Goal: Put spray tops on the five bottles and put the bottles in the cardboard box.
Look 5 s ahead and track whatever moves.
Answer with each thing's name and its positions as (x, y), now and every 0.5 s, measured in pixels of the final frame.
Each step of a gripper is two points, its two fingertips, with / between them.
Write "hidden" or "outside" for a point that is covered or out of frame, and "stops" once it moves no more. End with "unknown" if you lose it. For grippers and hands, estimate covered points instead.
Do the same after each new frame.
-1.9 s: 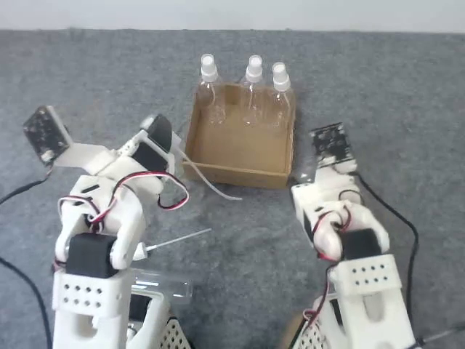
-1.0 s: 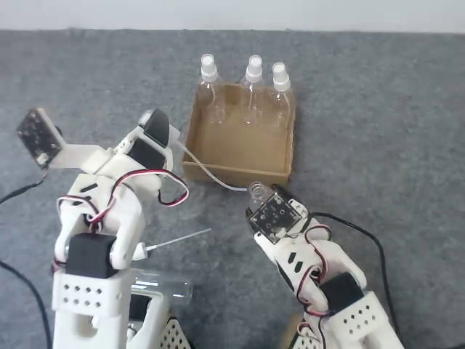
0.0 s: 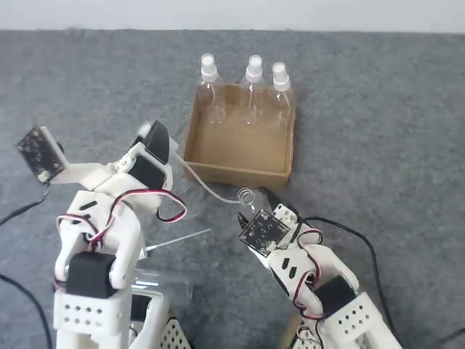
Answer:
white spray top with curved tube: (171, 149) (172, 151) (164, 149) (163, 150) (170, 155) (189, 165) (209, 175) (227, 186) (236, 191) (238, 192) (238, 196)
left gripper: (145, 130)/(157, 121) (147, 133)/(159, 123) (137, 132)/(149, 122) (134, 135)/(147, 124) (142, 139)/(155, 129) (165, 148)/(179, 139) (188, 157)/(203, 149) (212, 168)/(227, 164) (224, 175)/(242, 175) (226, 176)/(245, 177) (225, 182)/(256, 184)
right gripper: (239, 213)/(261, 188) (233, 220)/(253, 192) (232, 220)/(251, 193) (232, 221)/(251, 193) (232, 221)/(251, 194) (232, 221)/(251, 194) (232, 222)/(251, 194) (233, 221)/(251, 192) (234, 220)/(253, 190) (235, 220)/(254, 190) (235, 221)/(257, 192)

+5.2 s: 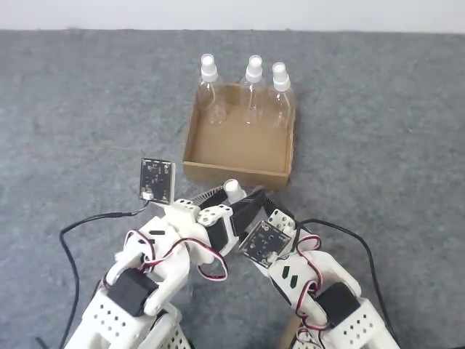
white spray top with curved tube: (239, 199) (241, 195) (245, 193) (247, 193) (247, 193) (246, 188) (246, 179) (248, 172) (250, 163) (237, 145) (212, 126)
clear plastic bottle: (254, 221) (254, 217) (255, 216) (256, 215) (256, 215) (255, 210) (253, 202) (250, 189) (244, 172) (231, 158) (210, 147)
left gripper: (225, 187)/(263, 188) (217, 176)/(253, 178) (183, 164)/(218, 160) (141, 158)/(158, 154) (129, 167)/(134, 165) (131, 175)/(136, 173) stops
right gripper: (235, 222)/(259, 193) (235, 216)/(259, 189) (236, 212)/(260, 188) (236, 212)/(261, 188) (236, 211)/(260, 187) (233, 205)/(259, 180) (230, 195)/(258, 170) (227, 186)/(261, 158) (221, 174)/(263, 144) (208, 158)/(251, 129) (189, 143)/(227, 118)

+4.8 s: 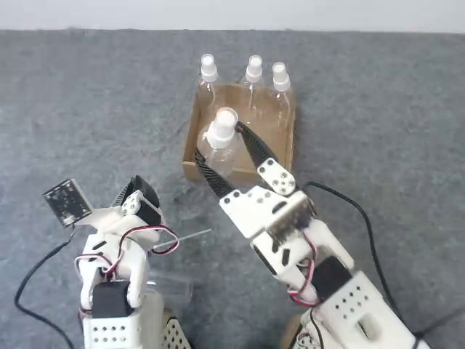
white spray top with curved tube: (221, 132) (199, 116) (200, 106) (200, 109) (201, 116) (202, 120) (203, 121) (203, 121) (203, 120) (204, 121) (205, 127)
clear plastic bottle: (218, 151) (199, 140) (200, 133) (201, 135) (203, 141) (205, 144) (206, 144) (206, 144) (206, 143) (207, 143) (208, 146)
right gripper: (196, 148)/(237, 122) (177, 135)/(212, 111) (181, 124)/(212, 103) (183, 125)/(211, 107) (185, 132)/(211, 114) (187, 136)/(212, 118) (187, 137)/(213, 120) (187, 137)/(214, 119) (187, 137)/(214, 117) (187, 138)/(215, 117) (187, 141)/(217, 120)

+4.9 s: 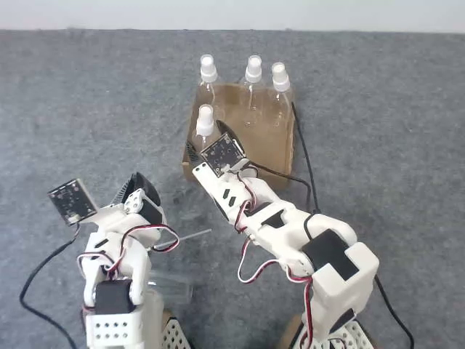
left gripper: (133, 174)/(138, 172) (133, 174)/(138, 172) (133, 174)/(138, 172) (128, 174)/(133, 172) (123, 174)/(128, 171) (102, 174)/(108, 172) (61, 185)/(66, 182) (48, 187)/(52, 182) (46, 188)/(51, 184) (45, 189)/(49, 185) (43, 190)/(47, 185)
right gripper: (187, 141)/(217, 120) (187, 141)/(217, 120) (191, 145)/(219, 124) (196, 151)/(223, 130) (201, 157)/(228, 137) (209, 163)/(235, 144) (192, 195)/(215, 172) (164, 256)/(182, 212) (162, 286)/(175, 240) (162, 296)/(174, 251) (164, 292)/(177, 250)

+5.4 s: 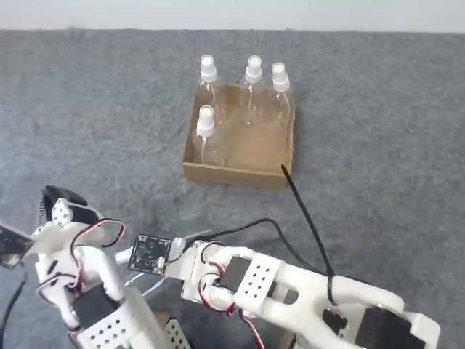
left gripper: (42, 190)/(46, 185) (26, 195)/(29, 191) (11, 206)/(14, 201) (0, 218)/(3, 213) stops
right gripper: (164, 289)/(177, 249) (164, 289)/(177, 249) (165, 288)/(177, 247) (167, 286)/(179, 242) (171, 284)/(181, 232) (157, 294)/(165, 245) (142, 294)/(147, 240) (151, 290)/(156, 245) (163, 284)/(160, 248) (170, 278)/(165, 245) (179, 270)/(175, 238)

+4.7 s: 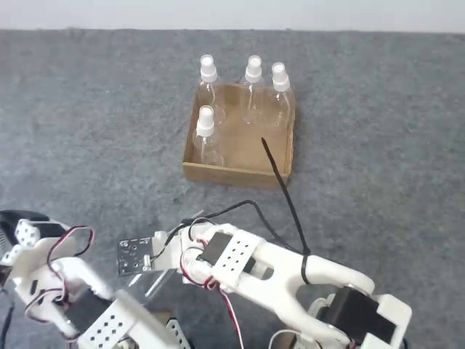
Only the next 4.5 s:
left gripper: (0, 217)/(1, 212) (0, 217)/(1, 212) (1, 216)/(2, 202) (23, 216)/(38, 203) (58, 214)/(74, 204) (84, 219)/(104, 207) (95, 230)/(120, 219) (92, 244)/(120, 238) (86, 250)/(106, 257) (95, 264)/(110, 281)
right gripper: (174, 275)/(168, 243) (182, 266)/(179, 236) (197, 264)/(199, 233) (232, 250)/(239, 223) (262, 237)/(276, 215) (284, 222)/(303, 205) (297, 214)/(318, 199) (297, 214)/(319, 200) (303, 210)/(325, 198) (304, 210)/(326, 198)

